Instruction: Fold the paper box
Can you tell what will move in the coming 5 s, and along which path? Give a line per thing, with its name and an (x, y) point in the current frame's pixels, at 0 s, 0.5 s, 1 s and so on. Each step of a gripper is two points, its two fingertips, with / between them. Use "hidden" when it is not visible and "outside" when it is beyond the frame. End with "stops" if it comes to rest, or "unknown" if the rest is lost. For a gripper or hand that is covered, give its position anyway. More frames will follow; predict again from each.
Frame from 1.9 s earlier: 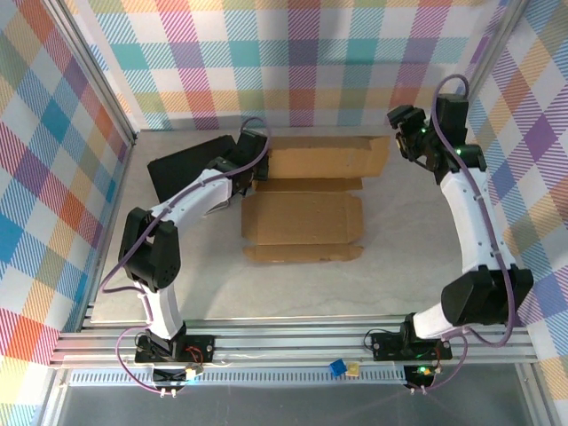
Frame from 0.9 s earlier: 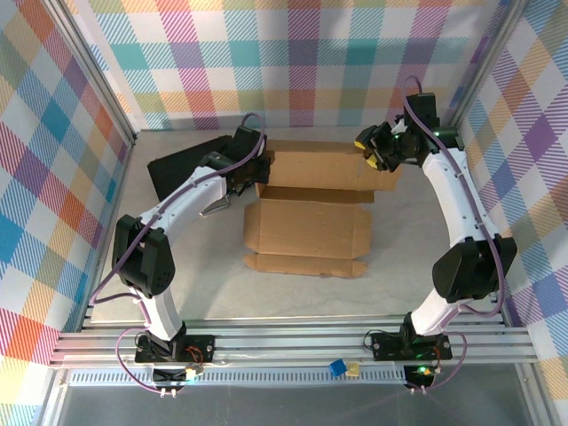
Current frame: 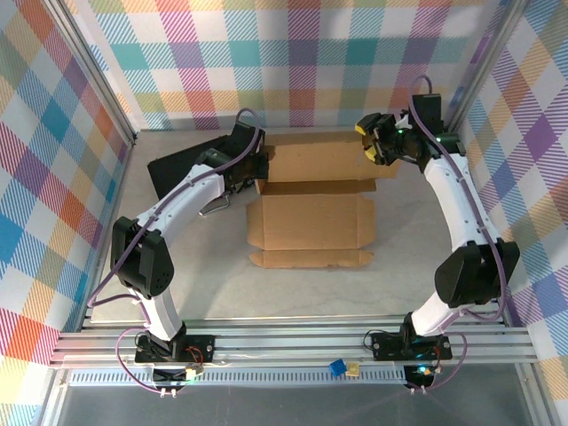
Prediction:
brown cardboard box: (315, 199) (316, 189) (315, 185) (314, 186) (314, 185) (312, 183) (312, 181) (310, 184) stops
robot's left gripper: (256, 164)/(257, 164) (252, 156)/(253, 156) (252, 156)/(253, 156) (251, 156)/(252, 156) (251, 157)/(252, 156) (250, 156)/(251, 156) (244, 152)/(245, 152) (246, 160)/(247, 160) stops
robot's right gripper: (359, 128)/(366, 147) (389, 174)/(391, 180) (375, 161)/(377, 165) (362, 158)/(365, 164) (346, 169)/(346, 170) (347, 157)/(352, 162) (398, 113)/(408, 121) (379, 131)/(392, 129) (368, 138)/(372, 137) (367, 141)/(368, 141) (369, 137)/(370, 136)

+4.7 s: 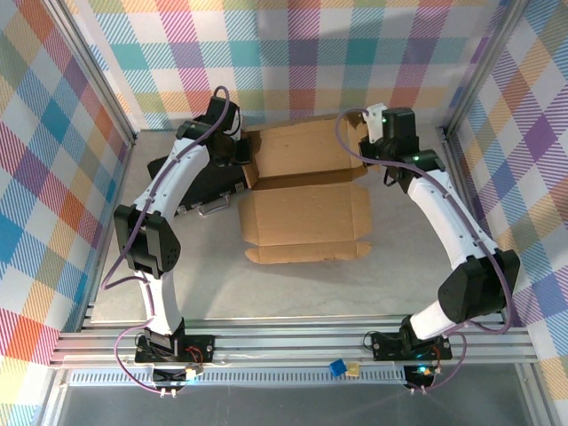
robot's left gripper: (247, 159)/(248, 159) (249, 160)/(250, 160) (250, 160)/(251, 160) (248, 163)/(249, 162) (251, 163)/(252, 163) (255, 168)/(256, 167) stops
robot's right gripper: (367, 141)/(369, 140) (368, 133)/(368, 133) (362, 130)/(363, 130) (355, 122)/(386, 118) (421, 110)/(428, 118) (385, 128)/(385, 134) (373, 132)/(373, 137) (362, 132)/(362, 137) (358, 127)/(361, 132) (347, 134)/(354, 135) (340, 135)/(350, 134)

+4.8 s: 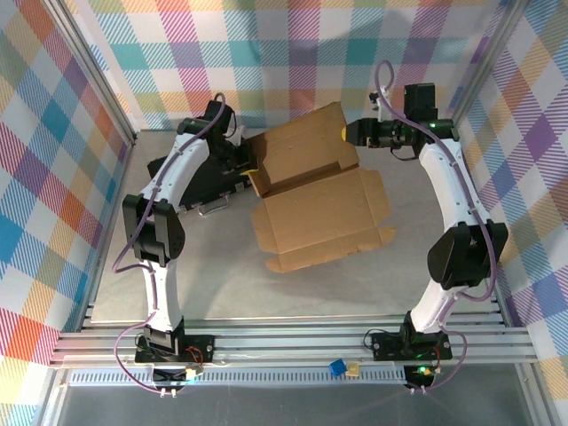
robot's right gripper: (342, 135)/(352, 135) (339, 136)/(348, 135) (344, 136)/(345, 136) (347, 137)/(347, 137) (349, 135)/(350, 135) (349, 136)/(354, 135) (352, 132)/(354, 132) (356, 134)/(356, 134) (349, 133)/(356, 132) (349, 119)/(367, 116) (345, 125)/(357, 123)

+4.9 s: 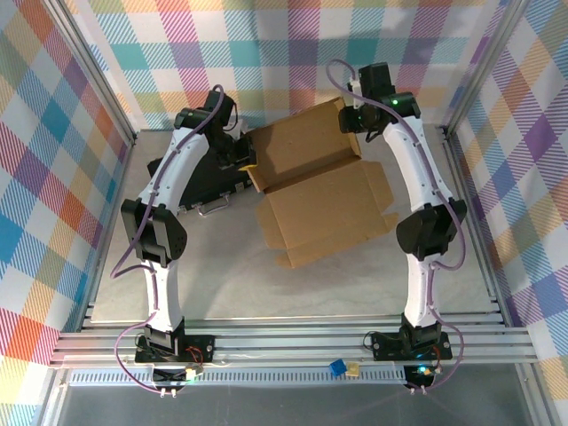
brown cardboard box: (317, 182) (317, 183) (319, 189) (317, 193) (315, 175) (310, 156) (307, 149) (306, 150) (309, 150) (327, 180) (343, 201)
robot's left gripper: (253, 166)/(253, 166) (252, 166)/(253, 166) (255, 170)/(256, 170) (255, 171)/(256, 170) (251, 171)/(252, 170) (247, 168)/(247, 167) (246, 168)/(247, 167) (247, 172)/(248, 171) (251, 175)/(252, 174) (274, 210)/(282, 199) (288, 230)/(304, 207)
robot's right gripper: (345, 123)/(360, 121) (350, 123)/(350, 123) (354, 129)/(354, 129) (348, 133)/(357, 131) (394, 135)/(416, 148) (362, 190)/(376, 210) (348, 184)/(355, 201) (338, 173)/(342, 179) (344, 175)/(344, 175) (364, 192)/(364, 192) (391, 206)/(391, 206)

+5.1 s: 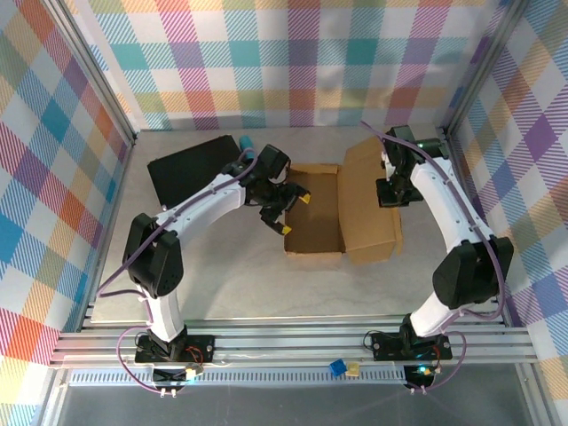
brown cardboard box: (345, 205) (334, 204) (316, 208) (313, 204) (314, 204) (314, 204) (314, 202) (312, 200) (312, 194) (311, 189) (312, 186)
robot's left gripper: (290, 227)/(305, 203) (269, 174)/(283, 162) (250, 165)/(269, 166) (248, 158)/(264, 166) (258, 156)/(271, 163) (273, 163)/(276, 165) (275, 162)/(275, 162) (267, 169)/(267, 169) (262, 170)/(262, 171) (262, 167)/(262, 167) (263, 164)/(263, 164)
robot's right gripper: (392, 205)/(393, 205) (378, 184)/(378, 184) (348, 164)/(348, 164) (339, 159)/(339, 159) (338, 159)/(338, 158) (338, 159)/(338, 159) (334, 161)/(338, 155) (383, 144)/(408, 152) (408, 160)/(411, 180) (388, 152)/(391, 172) (372, 163)/(386, 162)

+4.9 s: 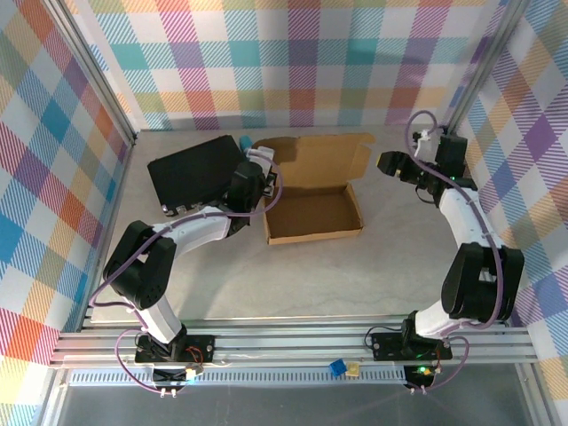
brown cardboard box: (313, 186) (309, 183) (308, 181) (301, 181) (296, 186) (300, 183) (304, 179) (308, 176) (305, 179) (303, 181) (303, 184)
robot's left gripper: (263, 164)/(264, 164) (260, 161)/(260, 161) (261, 156)/(261, 157) (256, 156)/(256, 156) (249, 159)/(249, 159) (254, 167)/(254, 167) (255, 171)/(255, 171) (263, 168)/(264, 168) (253, 174)/(253, 174) (259, 182)/(260, 182) (258, 185)/(258, 185)
robot's right gripper: (378, 160)/(393, 164) (353, 167)/(365, 159) (350, 160)/(355, 156) (344, 160)/(344, 159) (338, 168)/(338, 168) (343, 171)/(343, 171) (336, 174)/(357, 178) (402, 115)/(419, 130) (373, 124)/(383, 139) (354, 121)/(361, 136) (337, 117)/(341, 131)

